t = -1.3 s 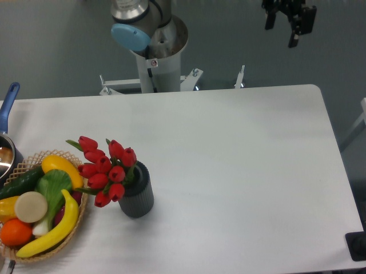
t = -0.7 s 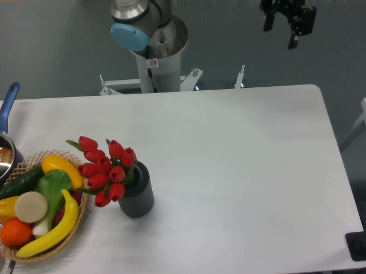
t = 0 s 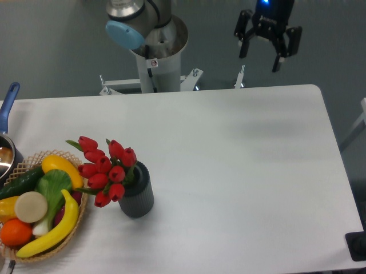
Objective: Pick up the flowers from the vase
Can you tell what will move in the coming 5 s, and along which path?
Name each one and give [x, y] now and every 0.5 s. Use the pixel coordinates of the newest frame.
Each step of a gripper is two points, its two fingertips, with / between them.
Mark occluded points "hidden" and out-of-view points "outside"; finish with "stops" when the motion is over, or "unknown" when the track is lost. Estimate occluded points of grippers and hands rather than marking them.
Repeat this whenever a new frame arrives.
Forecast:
gripper: [272, 71]/[242, 59] [260, 91]/[224, 79] [239, 115]/[204, 99] [212, 137]/[182, 118] [175, 153]/[150, 130] [153, 167]/[132, 141] [144, 175]/[124, 148] [133, 184]/[115, 155] [128, 188]/[111, 159] [122, 185]/[112, 168] [122, 182]/[114, 170]

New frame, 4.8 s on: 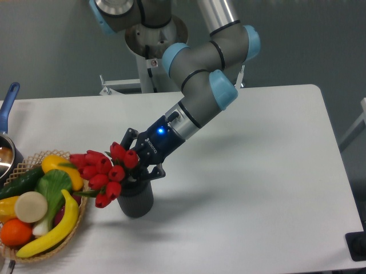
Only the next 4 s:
red tulip bouquet: [106, 173] [107, 165] [105, 154] [101, 140] [93, 123] [155, 117] [221, 111] [262, 113] [270, 115]
gripper: [121, 183]/[114, 171] [120, 179]/[112, 166] [121, 170]/[111, 157] [114, 159]/[102, 145] [108, 145]/[94, 129] [147, 132]/[128, 118] [236, 127]/[215, 119] [278, 126]/[259, 121] [279, 127]/[260, 122]

